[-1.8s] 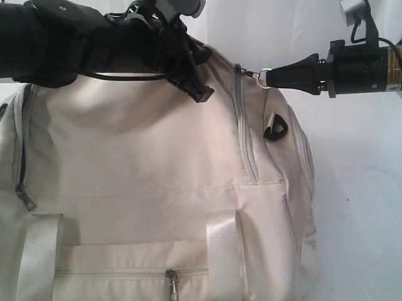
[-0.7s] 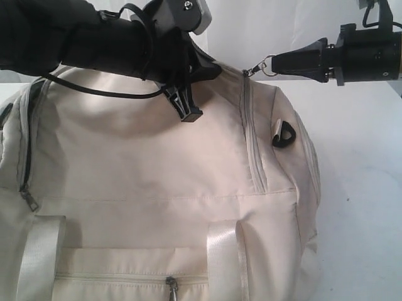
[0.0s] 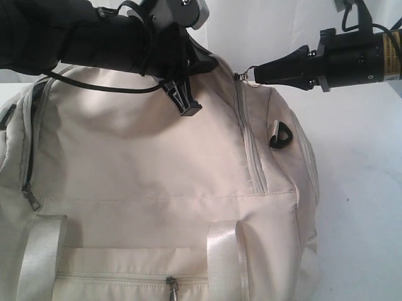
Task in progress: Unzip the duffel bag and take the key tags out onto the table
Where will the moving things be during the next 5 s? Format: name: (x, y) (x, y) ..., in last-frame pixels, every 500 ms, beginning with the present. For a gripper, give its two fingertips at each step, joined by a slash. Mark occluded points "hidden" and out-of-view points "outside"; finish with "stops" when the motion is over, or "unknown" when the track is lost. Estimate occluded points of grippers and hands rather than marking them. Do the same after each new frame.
beige duffel bag: (156, 186) (155, 184) (154, 182) (154, 181) (154, 181) (154, 181) (154, 176) (155, 182) (155, 191) (155, 194) (155, 194)
robot's left gripper: (212, 60)/(215, 64) (206, 52)/(209, 56) (200, 43)/(203, 47) (197, 39)/(200, 43) (198, 40)/(201, 43) (196, 37)/(199, 41) (199, 30)/(202, 34) (225, 50)/(226, 55) (180, 127)/(180, 133) (177, 174)/(176, 180) (160, 299)/outside
robot's right gripper: (253, 76)/(253, 76) (253, 76)/(254, 76) (252, 95)/(252, 95) (254, 111)/(254, 111) (261, 138)/(261, 138) (265, 216)/(265, 215) (258, 210)/(272, 182) (283, 98)/(316, 74) (283, 74)/(315, 53) (223, 90)/(250, 66) (163, 146)/(184, 126)

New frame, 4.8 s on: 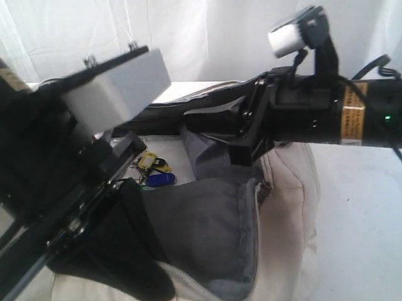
bunch of colourful key tags: (131, 176) (131, 176) (131, 176) (131, 176) (131, 176) (131, 176) (129, 177) (126, 179) (132, 164) (224, 152) (328, 143)
robot's left gripper: (169, 279)/(166, 288) (154, 284)/outside (109, 225)/outside outside outside outside outside outside stops
robot's right gripper: (185, 120)/(207, 100) (118, 198)/(138, 175) (70, 256)/(91, 224) outside outside (96, 169)/(132, 138) (118, 160)/(147, 136) (126, 179)/(162, 159) (108, 133)/(138, 122) (199, 34)/(235, 19) (351, 6)/outside

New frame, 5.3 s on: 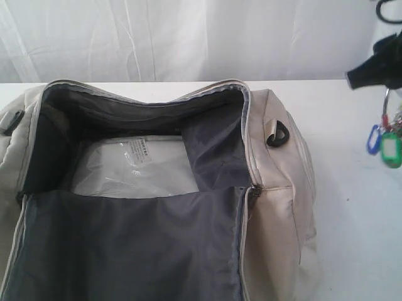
beige duffel bag: (155, 194) (153, 194) (119, 197) (124, 197) stops
bunch of colourful key tags: (391, 138) (329, 224) (256, 212) (274, 217) (299, 225) (310, 227) (307, 223) (302, 219) (298, 215) stops
robot's right gripper: (381, 63)/outside (291, 182)/(319, 172) (194, 182)/(218, 174) (244, 168)/(270, 156) (298, 180)/(327, 166) (301, 190)/(327, 174) (274, 173)/(301, 160) (303, 184)/(341, 167) (302, 118)/(325, 112) (373, 106)/(373, 106) outside

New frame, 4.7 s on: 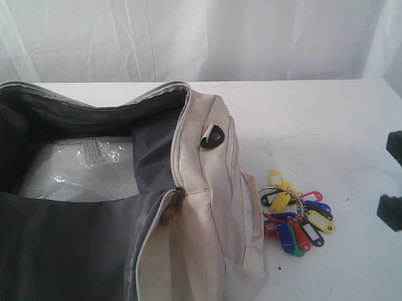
robot's right gripper: (389, 138)/(389, 138) outside outside outside outside outside outside outside outside outside outside

